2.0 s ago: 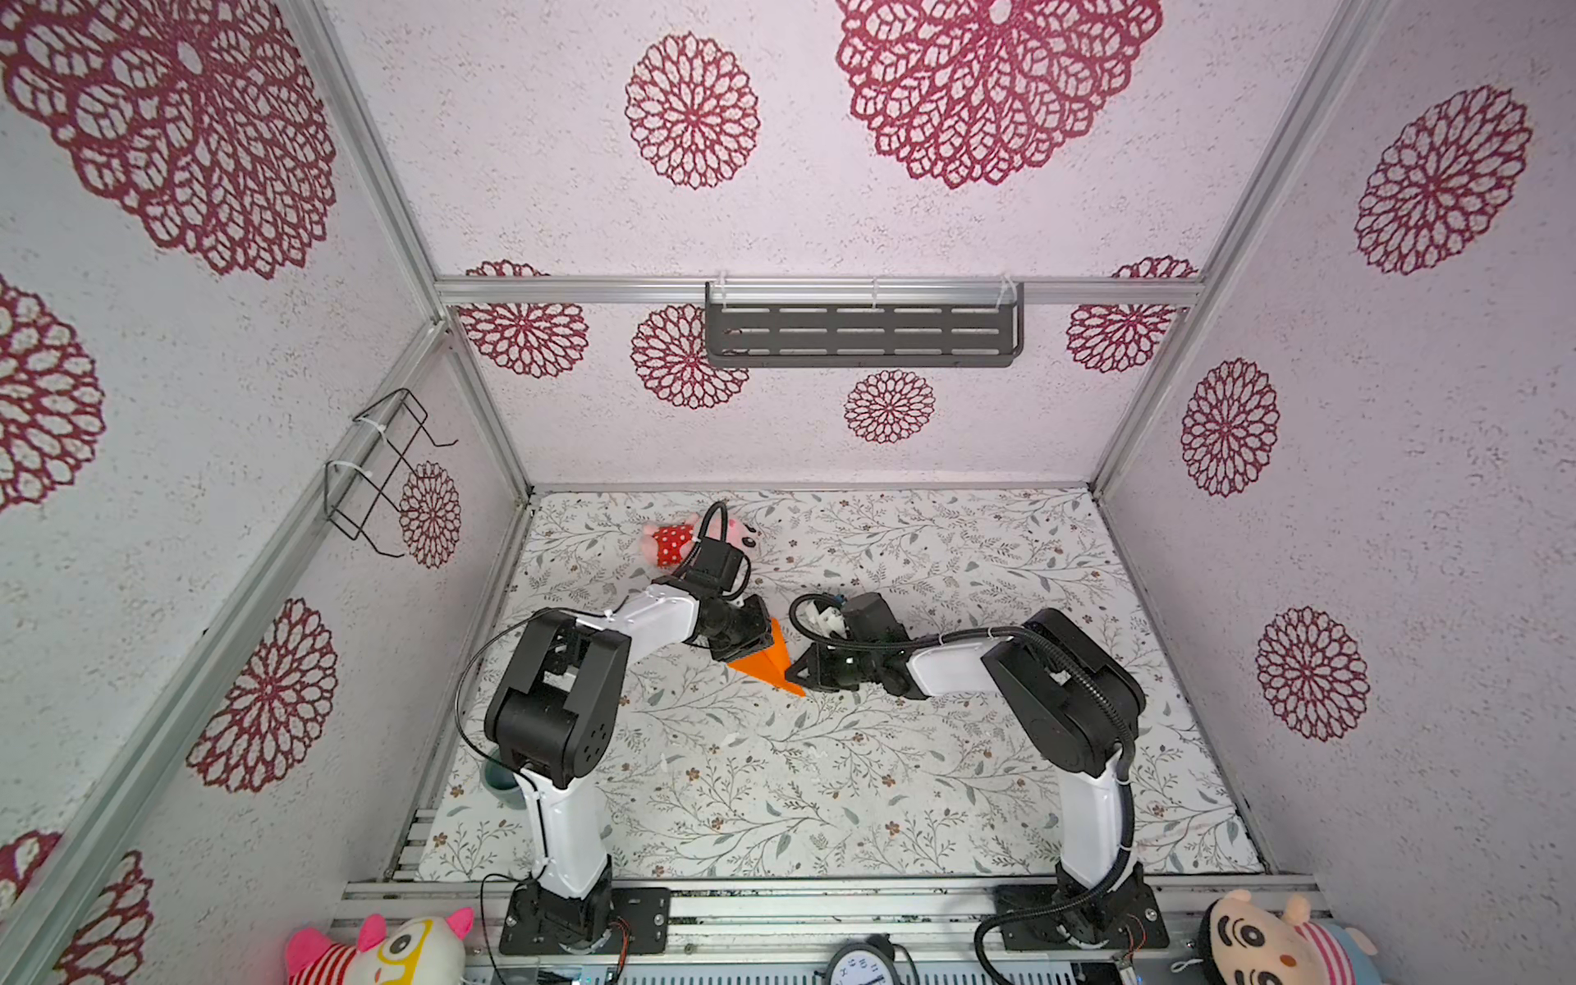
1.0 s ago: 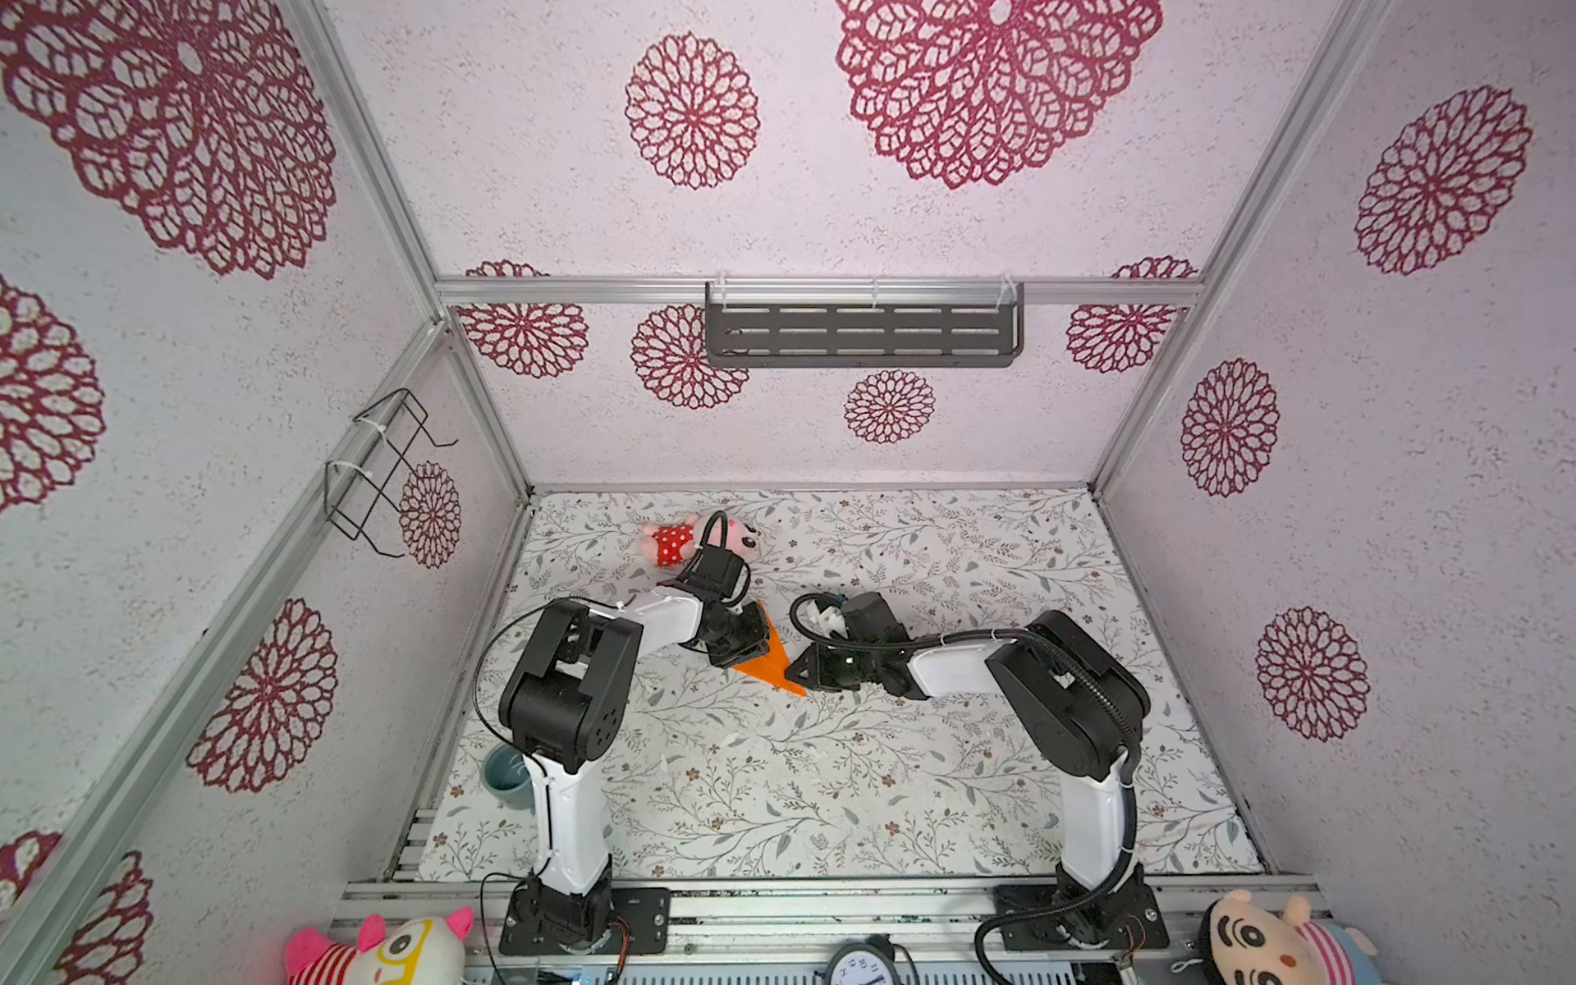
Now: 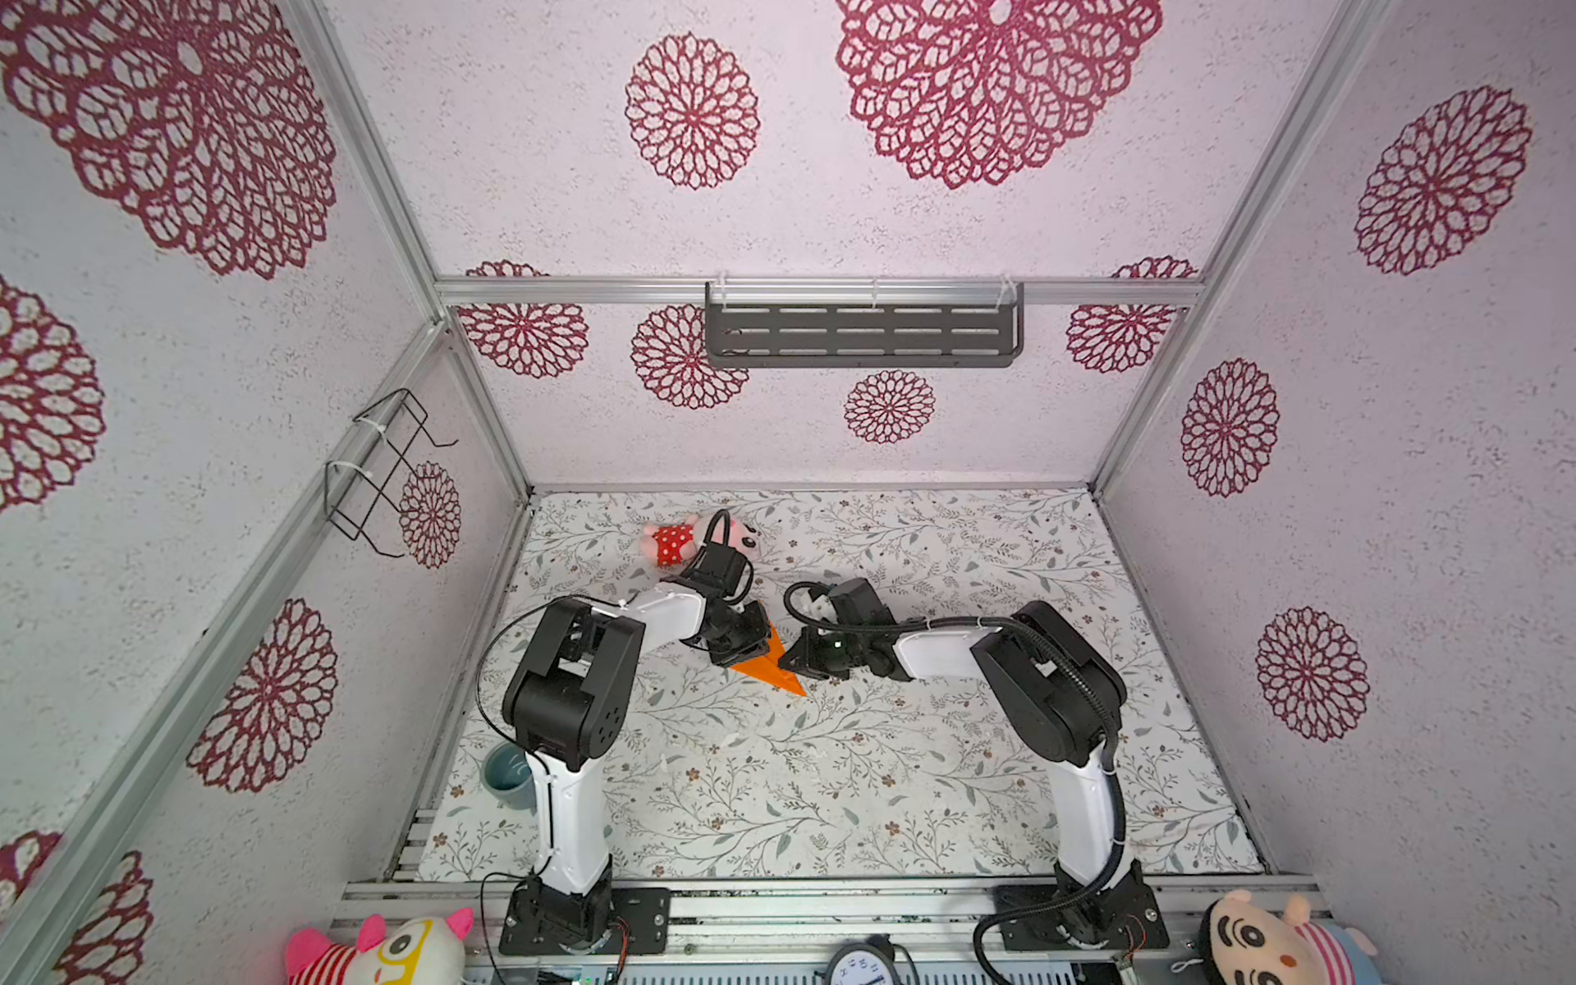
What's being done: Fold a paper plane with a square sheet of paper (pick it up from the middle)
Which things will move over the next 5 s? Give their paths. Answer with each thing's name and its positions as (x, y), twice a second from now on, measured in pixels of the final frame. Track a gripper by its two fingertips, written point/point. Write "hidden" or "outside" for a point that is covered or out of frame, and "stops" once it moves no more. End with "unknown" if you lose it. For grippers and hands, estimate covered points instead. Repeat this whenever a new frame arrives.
robot's left gripper: (764, 650)/(765, 650) (764, 651)/(764, 651) (764, 651)/(764, 651) (768, 651)/(768, 651) (777, 655)/(779, 655) (774, 659)/(781, 657) (769, 664)/(774, 662) (744, 650)/(747, 649) (734, 642)/(735, 641) (717, 631)/(718, 631) (736, 617)/(737, 616)
robot's right gripper: (779, 665)/(780, 666) (787, 680)/(788, 681) (797, 694)/(798, 694) (809, 691)/(810, 691) (787, 667)/(788, 667) (798, 683)/(799, 683) stops

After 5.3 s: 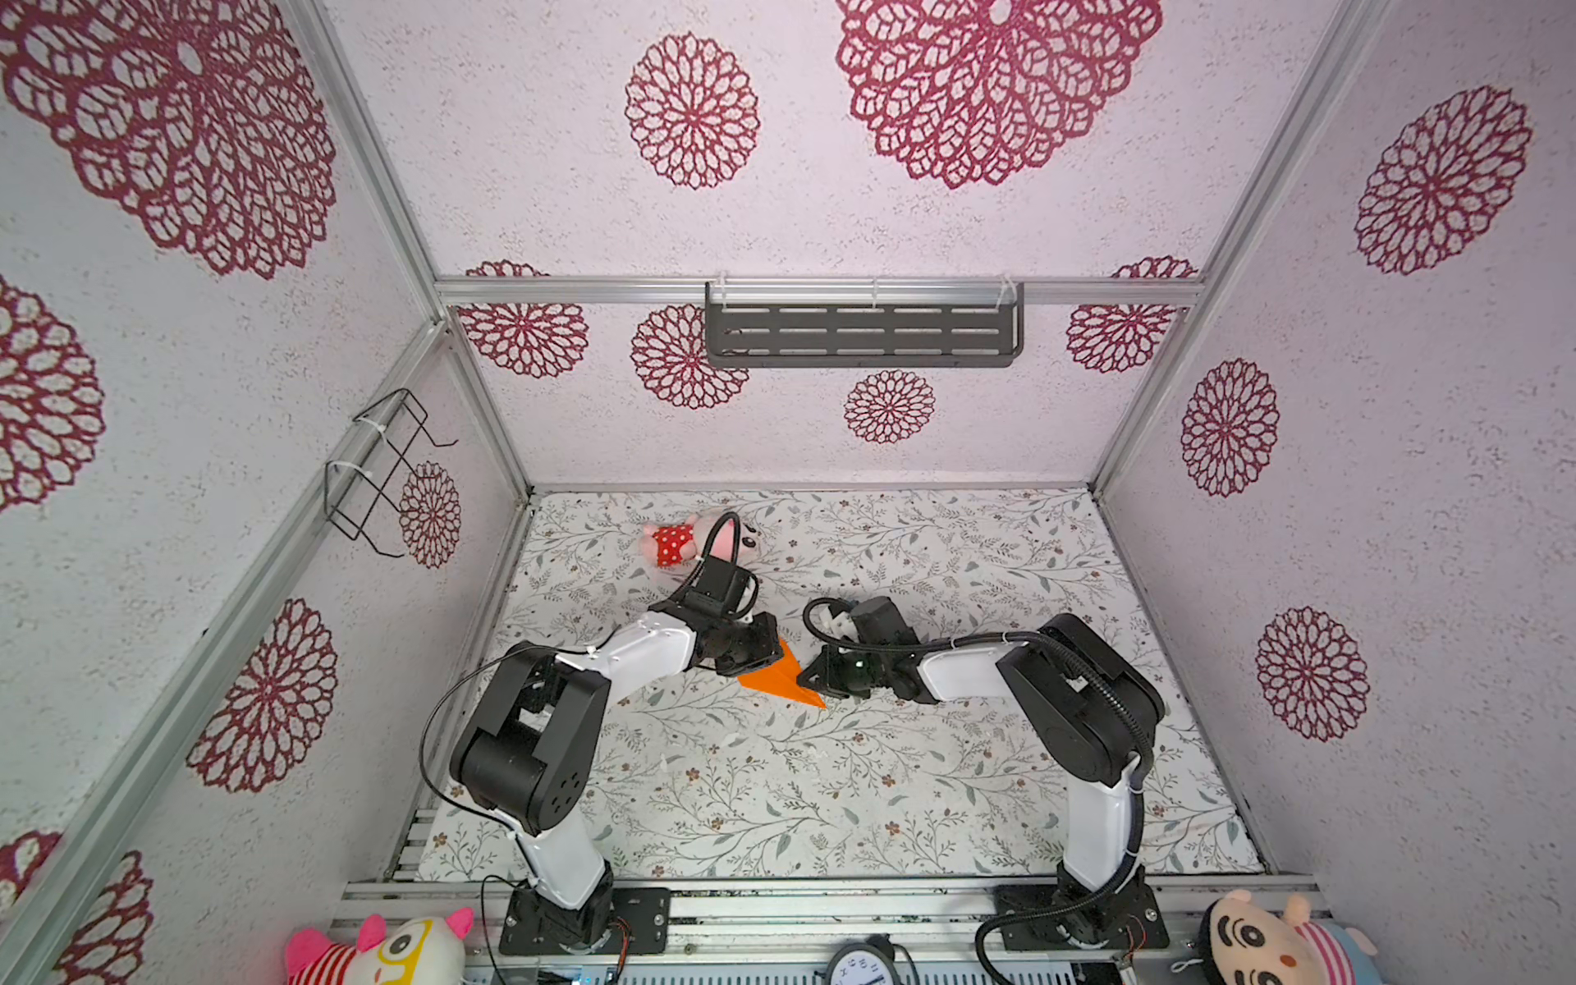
robot's left gripper: (780, 653)/(780, 653) (784, 666)/(785, 665) (772, 674)/(773, 674) (772, 668)/(773, 667) (767, 664)/(768, 664) (734, 651)/(735, 651) (757, 636)/(758, 636) (754, 648)/(755, 647) stops
robot's right gripper: (799, 685)/(800, 685) (799, 685)/(800, 685) (799, 685)/(800, 685) (799, 685)/(800, 685) (799, 685)/(800, 685) (799, 685)/(800, 685) (798, 683)/(799, 683) (794, 678)/(795, 678) (771, 665)/(772, 665) (781, 678)/(782, 678) (798, 689)/(799, 689)

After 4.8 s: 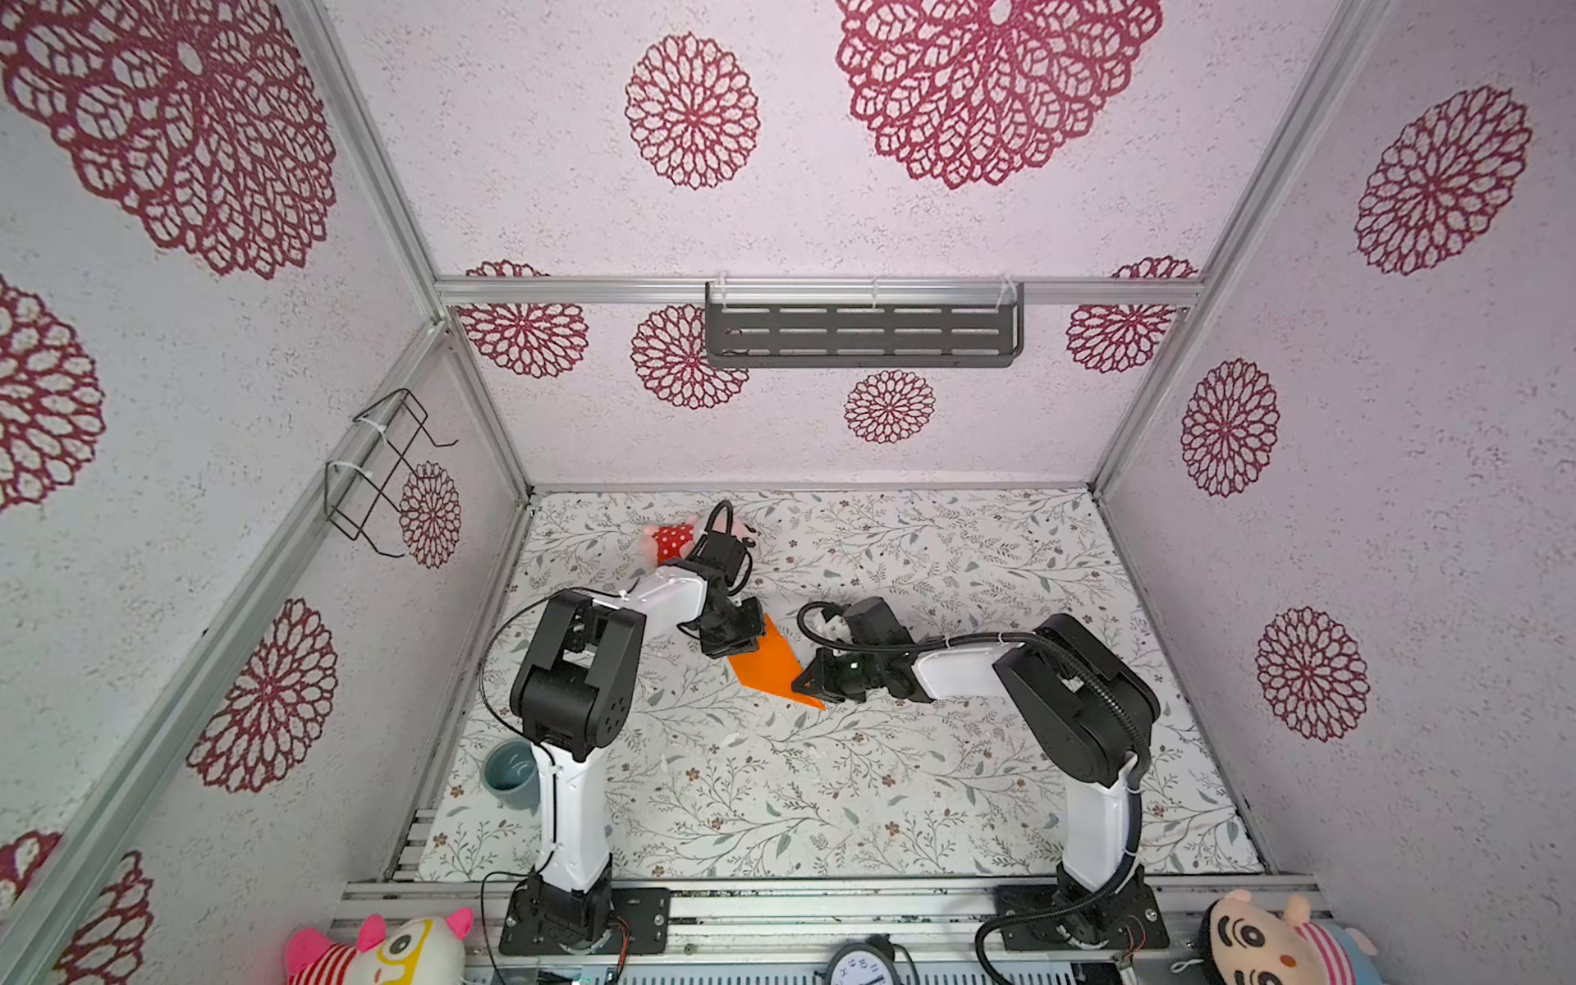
orange folded paper: (768, 660) (768, 660) (768, 660) (768, 660) (769, 660) (770, 659) (766, 653) (702, 628) (687, 616) (709, 620) (731, 630)
robot's left gripper: (752, 648)/(753, 648) (752, 648)/(753, 648) (752, 646)/(752, 646) (738, 619)/(763, 607) (752, 651)/(774, 630) (774, 641)/(783, 630) (768, 634)/(769, 633) (713, 595)/(714, 595) (715, 615)/(716, 615) (737, 630)/(745, 634) (756, 638)/(773, 643)
robot's right gripper: (795, 687)/(795, 687) (806, 695)/(807, 695) (828, 707)/(830, 708) (823, 672)/(839, 674) (801, 635)/(821, 636) (801, 633)/(820, 635) (829, 635)/(856, 639) (893, 598)/(935, 606) (920, 620)/(963, 632) stops

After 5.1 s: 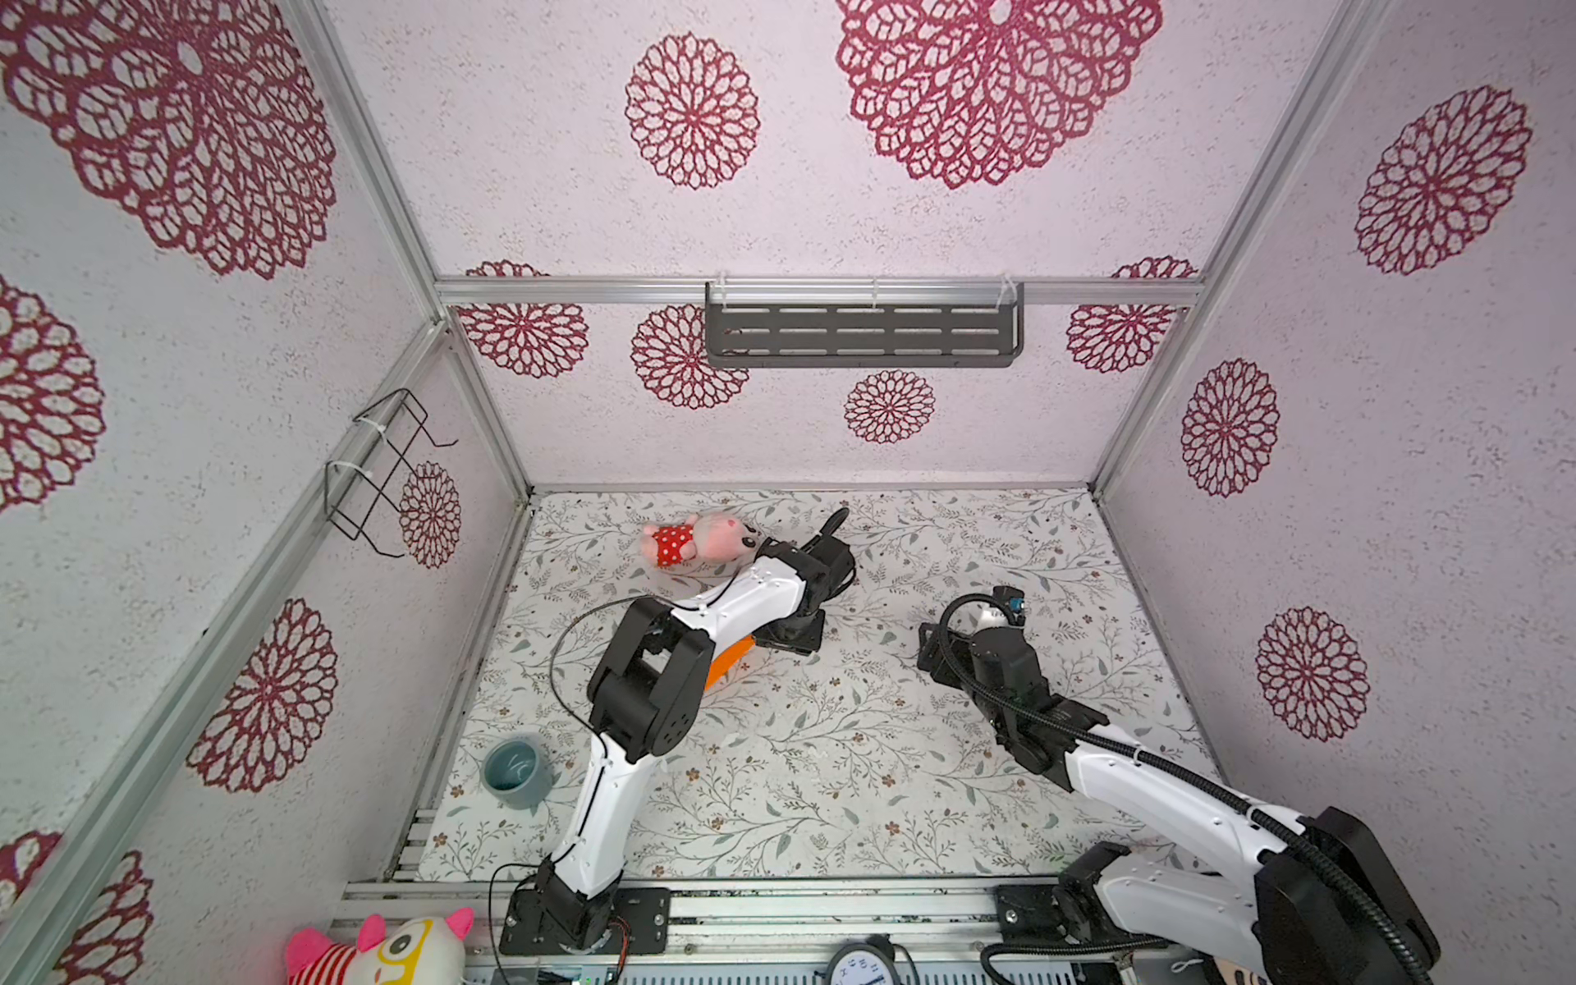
orange folded paper: (741, 635) (747, 638) (751, 640) (759, 640) (777, 640) (793, 640) (793, 640) (798, 640) (835, 638) (870, 636) (878, 638)
robot's left gripper: (771, 641)/(793, 646) (714, 659)/(754, 652) (699, 665)/(727, 657) (693, 669)/(716, 663) (730, 659)/(739, 659) (764, 665)/(768, 665) (764, 665)/(767, 665) (764, 664)/(769, 664) (785, 636)/(815, 638) (832, 652)/(873, 679) (856, 647)/(882, 676)
robot's right gripper: (922, 628)/(966, 642) (908, 624)/(949, 637) (881, 615)/(919, 628) (872, 612)/(908, 625) (862, 624)/(895, 637) (835, 638)/(857, 649) (810, 634)/(824, 645) (809, 643)/(810, 645) (851, 645)/(851, 646) (885, 644)/(885, 645) (888, 646)/(888, 647)

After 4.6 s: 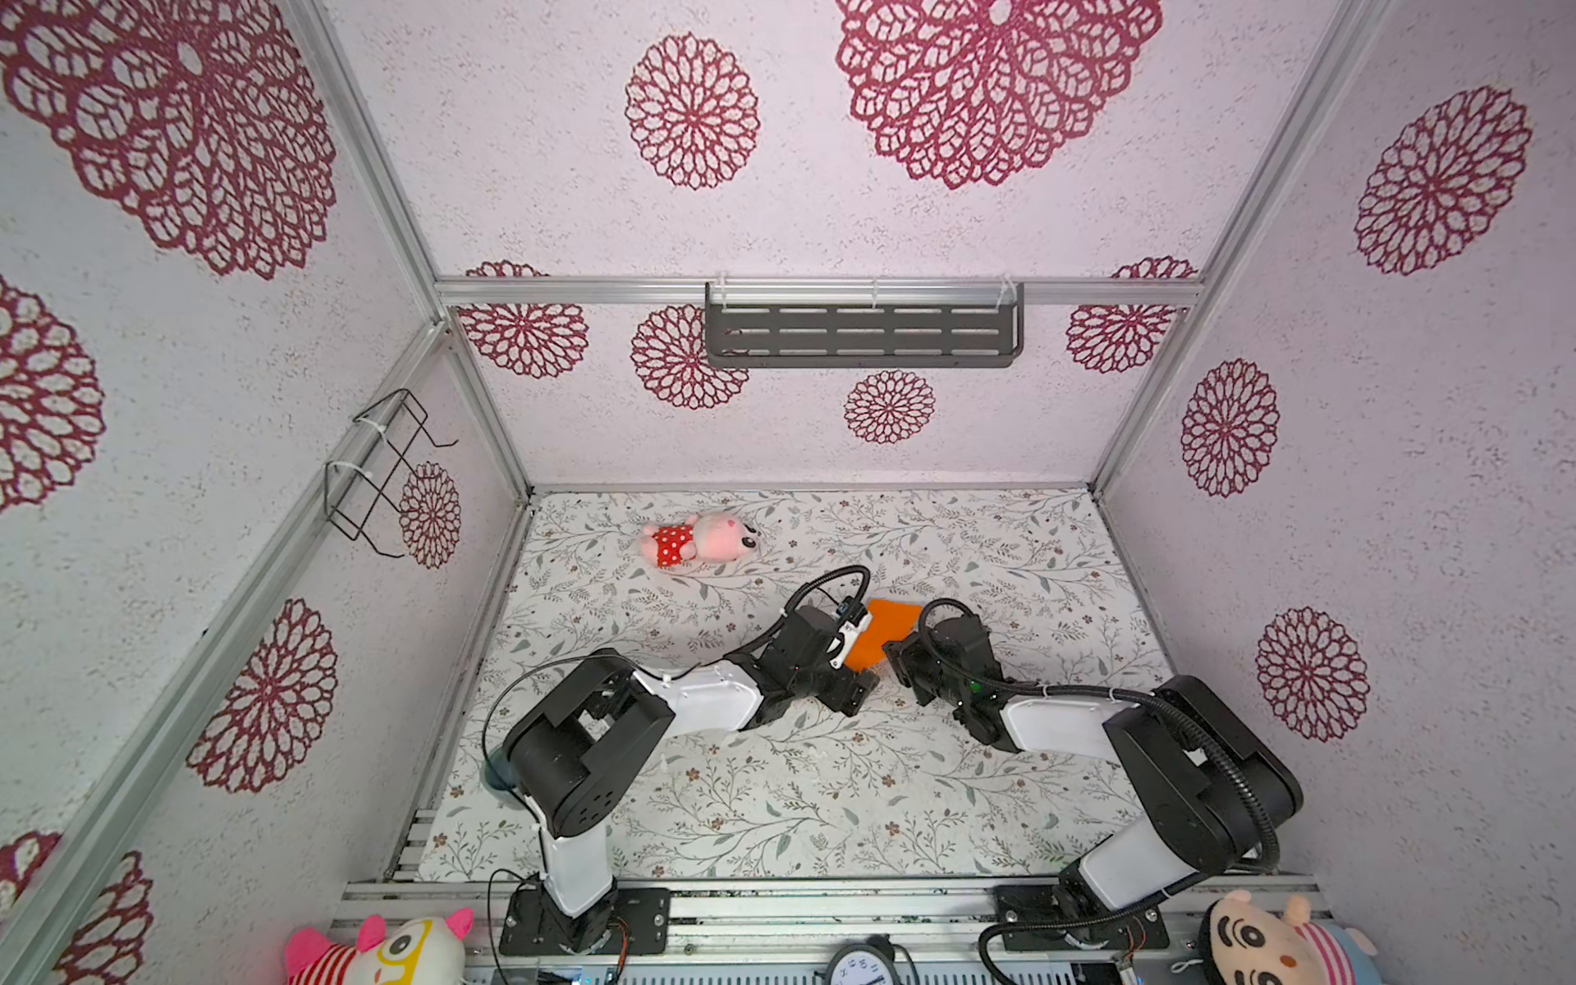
orange folded paper: (874, 635) (878, 638) (882, 641) (884, 643) (881, 643) (863, 641) (848, 638) (838, 643) (829, 645) stops
robot's left gripper: (836, 652)/(876, 681) (859, 646)/(883, 674) (861, 662)/(872, 677) (862, 664)/(871, 677) (865, 670)/(866, 671) (853, 666)/(853, 667) (836, 649)/(836, 649) (830, 652)/(831, 652) (823, 654)/(824, 654) stops
robot's right gripper: (886, 645)/(886, 646) (887, 645)/(888, 646) (886, 648)/(887, 650) (885, 655)/(885, 657) (883, 649)/(889, 669) (915, 626)/(929, 656) (898, 631)/(916, 651) (854, 629)/(868, 641) (827, 629)/(839, 638) (819, 631)/(830, 639) (816, 631)/(826, 638)

